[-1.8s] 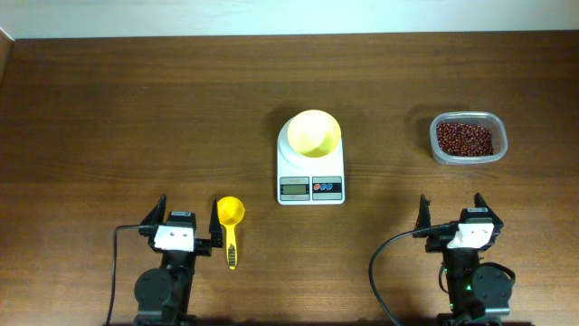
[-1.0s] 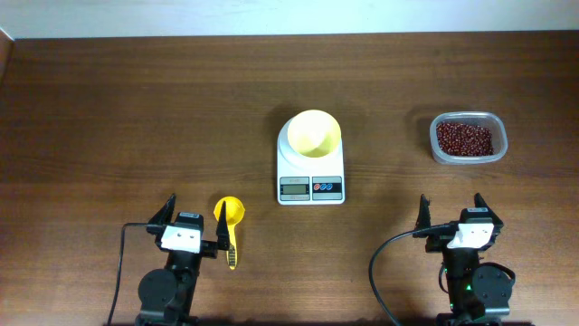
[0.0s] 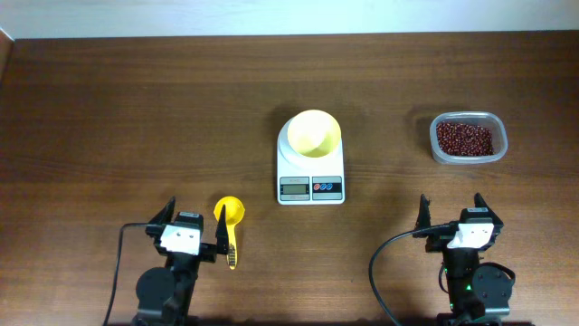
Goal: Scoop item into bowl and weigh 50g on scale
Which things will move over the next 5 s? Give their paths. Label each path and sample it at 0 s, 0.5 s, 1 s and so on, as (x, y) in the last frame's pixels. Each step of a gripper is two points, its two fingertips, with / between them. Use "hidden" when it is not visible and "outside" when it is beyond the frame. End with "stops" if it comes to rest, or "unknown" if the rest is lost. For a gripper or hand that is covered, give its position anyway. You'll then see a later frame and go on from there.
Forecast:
yellow measuring scoop: (230, 226) (230, 226) (230, 226) (230, 226) (230, 226) (230, 226) (228, 223) (230, 193) (232, 179) (242, 163) (252, 148)
robot's left gripper: (176, 199)/(224, 206) (169, 170)/(219, 179) (185, 178)/(229, 186) (188, 194)/(231, 202) (192, 209)/(234, 216) (207, 213)/(229, 216) (218, 215)/(218, 215) (218, 182)/(218, 182) (213, 172)/(213, 172) (213, 172)/(213, 172) (235, 160)/(235, 160)
robot's right gripper: (424, 196)/(475, 195) (424, 196)/(474, 195) (423, 196)/(473, 195) (423, 196)/(473, 195) (423, 196)/(474, 195) (423, 196)/(473, 195) (423, 196)/(474, 195) (423, 196)/(473, 195) (421, 196)/(470, 195) (399, 158)/(445, 149) (356, 153)/(370, 154)

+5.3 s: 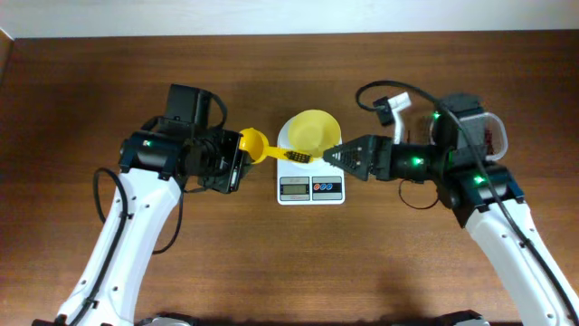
yellow measuring scoop: (268, 149) (306, 156) (321, 156) (322, 155) (322, 155) (327, 154) (372, 147) (434, 139) stops
robot's left gripper: (251, 162)/(251, 162) (291, 175)/(291, 175) (309, 173)/(309, 173) (311, 171)/(311, 171) (311, 172)/(311, 171) (309, 197)/(315, 146) (246, 188)/(264, 142) (276, 179)/(276, 179) (304, 188)/(304, 188) (317, 194)/(317, 194) (319, 187)/(319, 187)
robot's right gripper: (325, 155)/(341, 156) (319, 153)/(335, 156) (322, 154)/(332, 155) (324, 154)/(330, 155) (327, 154)/(328, 154) (331, 155)/(331, 155) (352, 152)/(352, 152) (434, 138)/(435, 138) stops

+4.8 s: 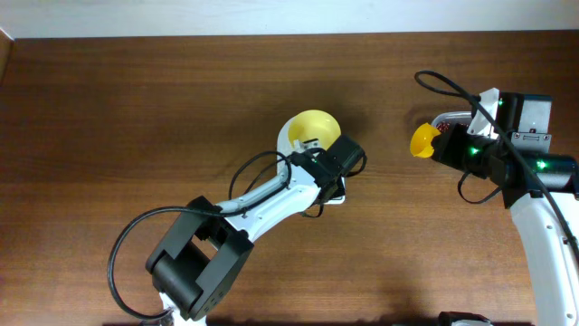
yellow measuring scoop: (435, 143) (435, 143) (435, 143) (435, 143) (438, 144) (438, 149) (449, 147) (460, 142) stops
robot's left gripper: (318, 190)/(318, 190) (318, 188)/(318, 188) (318, 187)/(318, 187) (316, 190)/(316, 190) (312, 187)/(312, 187) (275, 171)/(275, 171) (264, 168)/(264, 168) (248, 134)/(259, 136) (236, 107)/(269, 142) (262, 133)/(292, 170) (259, 141)/(291, 174)
robot's right gripper: (434, 141)/(434, 141) (434, 141)/(434, 141) (434, 141)/(434, 141) (434, 141)/(434, 141) (436, 142)/(436, 142) (437, 144)/(437, 144) (437, 141)/(437, 141) (461, 137)/(461, 137) stops

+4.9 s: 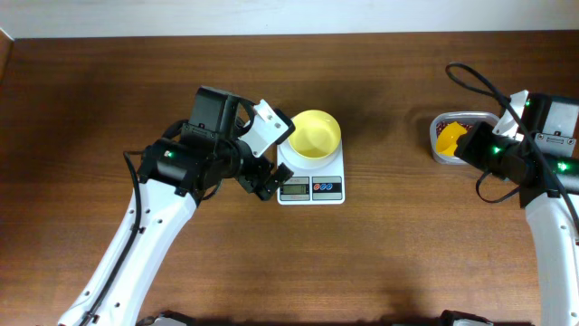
yellow measuring scoop: (460, 142) (459, 148) (462, 156) hidden (471, 145) (470, 142) (472, 140) (472, 138) (473, 133) (476, 128) (436, 124)
robot's right gripper: (460, 140)/(460, 140) (459, 144)/(459, 145) (456, 157)/(456, 157) (489, 142)/(489, 142) (478, 137)/(478, 137) (475, 138)/(475, 138) (467, 139)/(467, 139) (475, 138)/(475, 138) (487, 137)/(487, 137) (498, 131)/(498, 131) (447, 120)/(447, 120)

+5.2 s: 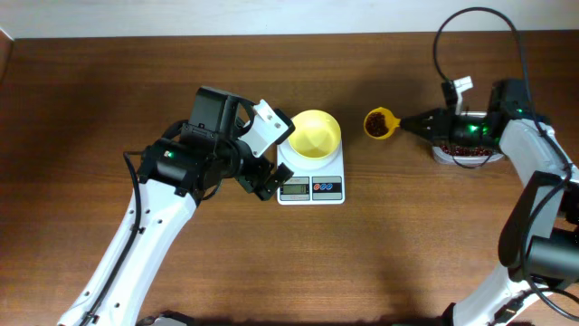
yellow measuring scoop: (394, 124) (365, 129) (337, 124) (335, 114) (332, 111) (331, 109) (328, 103) (344, 84) (431, 36) (477, 82) (494, 123)
robot's right gripper: (401, 123)/(401, 123) (374, 127)/(374, 127) (344, 123)/(344, 123) (344, 110)/(344, 110) (339, 112)/(339, 112) (339, 111)/(339, 111) (336, 111)/(336, 111) (335, 77)/(335, 76) (434, 42)/(434, 42) (482, 73)/(482, 73) (496, 128)/(496, 128)

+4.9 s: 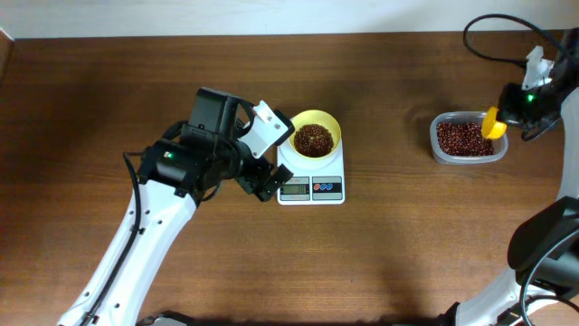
yellow measuring scoop: (500, 120) (470, 137) (477, 136) (458, 136) (470, 135) (463, 136) (479, 131) (483, 110) (364, 114) (340, 116) (336, 119)
robot's right gripper: (502, 115)/(502, 115) (470, 138)/(470, 138) (478, 137)/(478, 137) (454, 139)/(454, 139) (472, 137)/(472, 137) (461, 139)/(461, 139) (482, 134)/(482, 134) (487, 117)/(487, 117) (360, 121)/(360, 121) (348, 119)/(348, 119) (338, 126)/(338, 126)

